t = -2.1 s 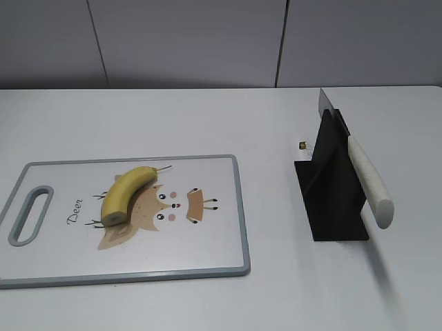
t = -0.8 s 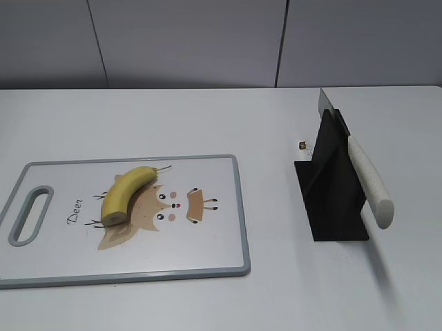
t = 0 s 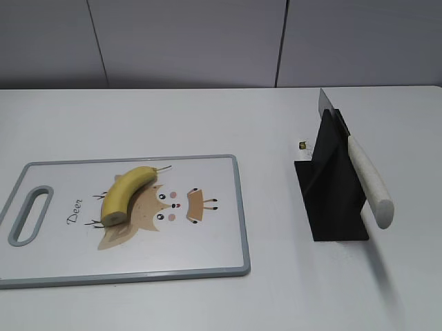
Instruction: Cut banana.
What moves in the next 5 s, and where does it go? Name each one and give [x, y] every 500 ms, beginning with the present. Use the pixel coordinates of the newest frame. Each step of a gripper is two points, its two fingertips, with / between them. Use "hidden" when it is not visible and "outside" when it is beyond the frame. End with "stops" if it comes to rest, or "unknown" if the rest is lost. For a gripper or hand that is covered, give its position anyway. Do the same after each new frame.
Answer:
robot's right gripper: outside outside outside [430, 181]/outside [362, 170]/[411, 168] [352, 194]/[400, 187] [336, 208]/[383, 204] [355, 210]/[391, 205] [351, 209]/[386, 205] [358, 215]/[376, 213] [361, 213]/[375, 213]

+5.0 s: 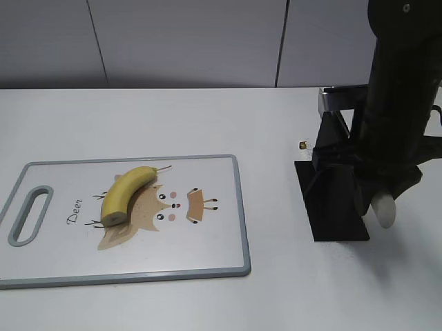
white-handled knife: [356, 157] [360, 137] [342, 108] [324, 79] [305, 50] [226, 99] [176, 127] [164, 132] [157, 127] [151, 130] [150, 148]
robot's left gripper: outside outside outside outside outside outside [44, 97]/[43, 143] [71, 125]/[69, 164] [63, 128]/[65, 157] [66, 137]/[67, 155] [66, 156]/[66, 156]
robot's right gripper: [361, 215]/[375, 214] [367, 191]/[382, 191] [380, 153]/[395, 153] [378, 104]/[391, 101] [342, 96]/[351, 90] [298, 118]/[299, 109] [248, 138]/[247, 128] [236, 140]/[235, 131] [228, 138]/[227, 128] [220, 135]/[219, 126] [218, 141]/[219, 132]

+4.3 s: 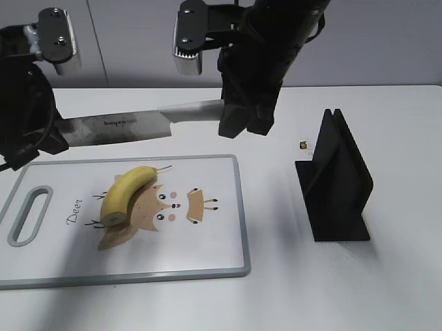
white-handled knife: [152, 124] [150, 142] [148, 159] [149, 179] [148, 183] [148, 187] [149, 192] [151, 194] [146, 160] [148, 161] [161, 161]
banana slice: [113, 218] [113, 218] [113, 218] [113, 218] [113, 218] [114, 217] [115, 215] [116, 211] [104, 179] [105, 178] [126, 178]
robot's left gripper: [64, 131]/[66, 156] [65, 150]/[65, 151] [69, 173]/[69, 173] [75, 212]/[75, 212] [78, 207]/[78, 208] [83, 221]/[83, 221] [88, 235]/[88, 235] [86, 224]/[86, 225] [71, 191]/[71, 191] [71, 179]/[76, 199] [50, 126]/[64, 168]
robot's right gripper: [223, 135]/[223, 126] [219, 132]/[218, 122] [219, 172]/[220, 162] [220, 190]/[221, 179] [218, 186]/[219, 175] [220, 195]/[221, 184] [220, 210]/[222, 198] [219, 197]/[221, 185] [217, 166]/[219, 154] [219, 170]/[220, 159] [223, 168]/[224, 159]

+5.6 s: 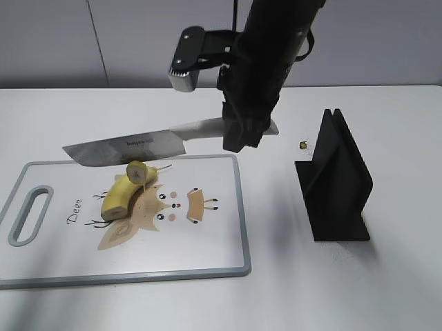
white-handled knife: [167, 142] [186, 98] [247, 108] [294, 126] [349, 124] [403, 109] [370, 138] [362, 155] [360, 169] stops
banana slice: [137, 172] [147, 198] stops
robot's right gripper: [229, 149]/[230, 140] [246, 117]/[250, 108] [292, 146]/[301, 139] [331, 183]/[342, 177] [374, 176]/[389, 174] [410, 159]/[426, 160] [378, 180]/[393, 180] [367, 197]/[381, 196] [344, 198]/[393, 197] [357, 182]/[406, 165] outside

